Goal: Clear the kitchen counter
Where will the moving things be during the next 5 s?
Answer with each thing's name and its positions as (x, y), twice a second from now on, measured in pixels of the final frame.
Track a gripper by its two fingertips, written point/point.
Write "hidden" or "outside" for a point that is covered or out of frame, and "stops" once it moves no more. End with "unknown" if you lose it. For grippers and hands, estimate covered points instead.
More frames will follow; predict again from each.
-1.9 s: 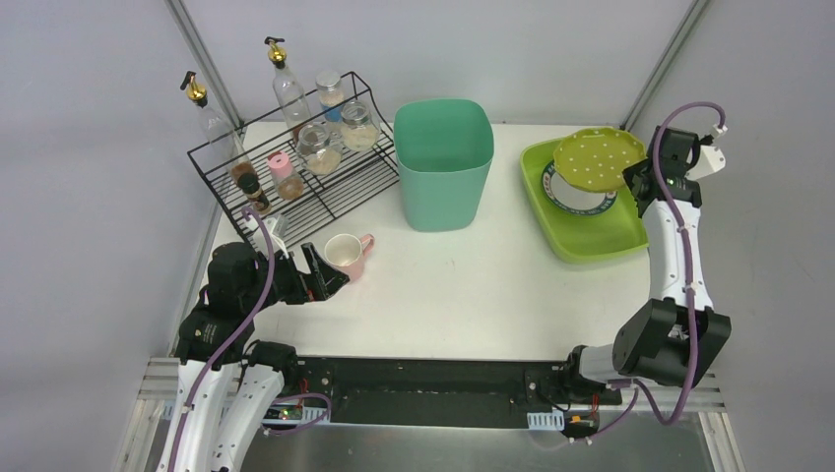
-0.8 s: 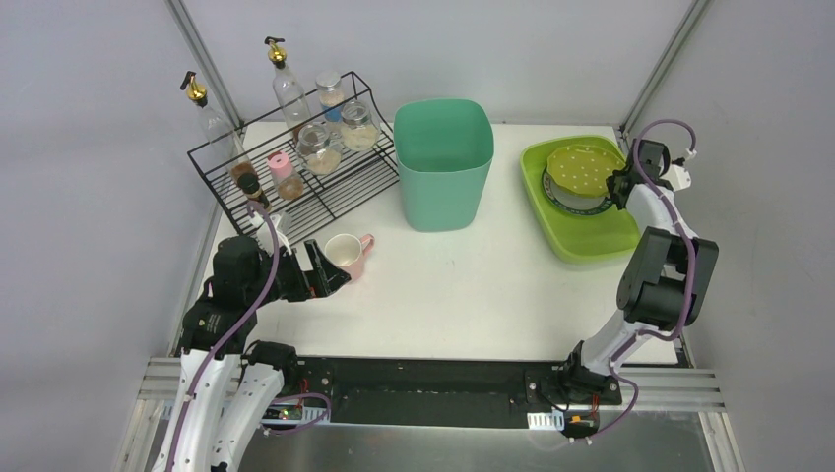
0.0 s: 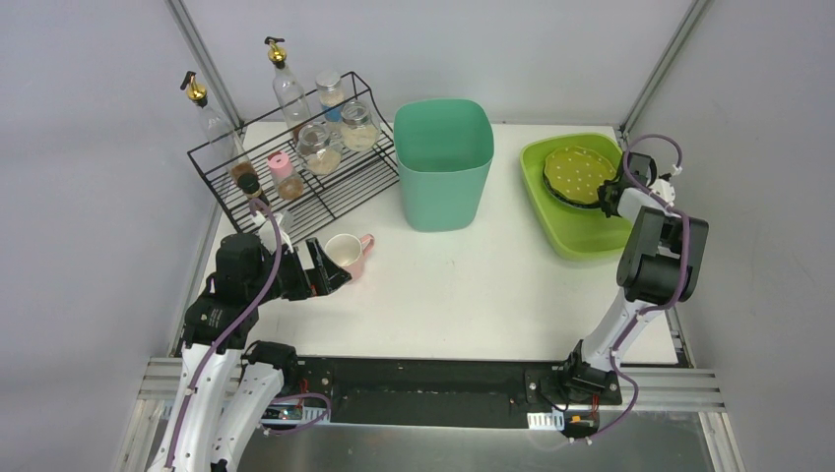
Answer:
pink mug: (347, 257) (347, 257) (347, 257) (347, 257) (347, 257) (347, 257) (347, 257) (347, 257) (360, 261) (398, 280) (425, 296)
robot's left gripper: (320, 278)/(350, 273) (320, 278)/(350, 273) (318, 277)/(348, 274) (318, 277)/(348, 274) (313, 278)/(345, 269) (301, 282)/(329, 266) (311, 265)/(330, 253) (329, 259)/(337, 255) (344, 264)/(344, 264) (386, 275)/(387, 274) (414, 287)/(415, 288)
robot's right gripper: (605, 198)/(605, 200) (604, 190)/(607, 206) (621, 174)/(626, 195) (539, 203)/(554, 221) (453, 243)/(474, 251) (413, 278)/(435, 279) (417, 303)/(439, 302) (431, 309)/(453, 310) (441, 310)/(463, 309) (458, 310)/(481, 301) (461, 323)/(481, 308)

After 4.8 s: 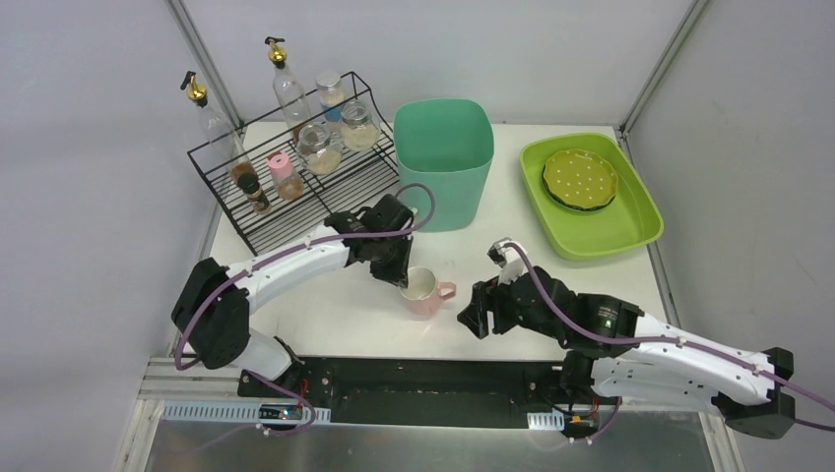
pink mug: (423, 292) (429, 303) (436, 315) (438, 320) (437, 323) (441, 319) (449, 308) (456, 297) (484, 263) (534, 218) (596, 186)
robot's left gripper: (407, 283)/(407, 284) (419, 295)/(420, 296) (426, 305)/(426, 306) (425, 306)/(426, 306) (425, 308)/(425, 308) (422, 307)/(426, 310) (408, 265)/(429, 279) (364, 249)/(391, 261) (348, 259)/(376, 271) (339, 269)/(367, 281) (337, 274)/(364, 285)
robot's right gripper: (460, 316)/(481, 304) (467, 336)/(481, 313) (462, 342)/(471, 316) (454, 342)/(462, 318) (453, 334)/(456, 325) (453, 332)/(455, 326) (458, 331)/(460, 326) (470, 308)/(473, 304) (489, 267)/(494, 264) (532, 213)/(538, 212) (607, 180)/(612, 182)

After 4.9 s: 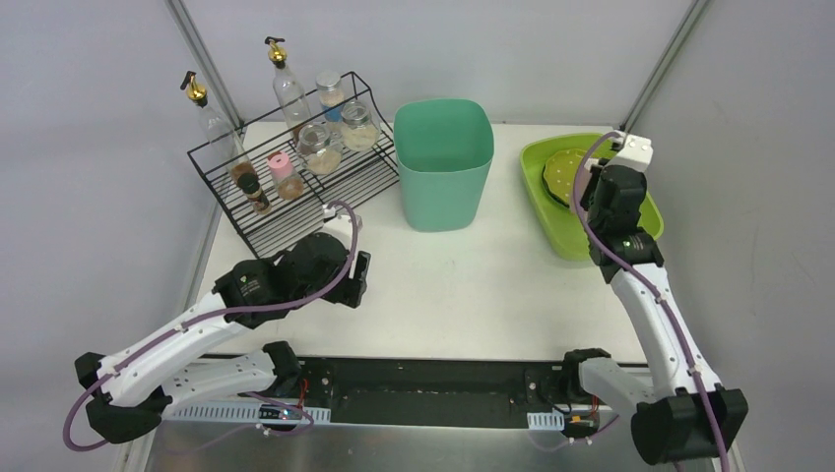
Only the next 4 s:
pink mug: (596, 186) hidden hidden hidden hidden hidden hidden (616, 227) (616, 227)
robot's right gripper: (598, 181)/(604, 183) (631, 188)/(636, 191) (625, 213)/(630, 215) (615, 218)/(620, 221) (597, 233)/(608, 242) (590, 221)/(610, 236) (557, 220)/(594, 239) (487, 251)/(524, 257) (460, 280)/(500, 279)

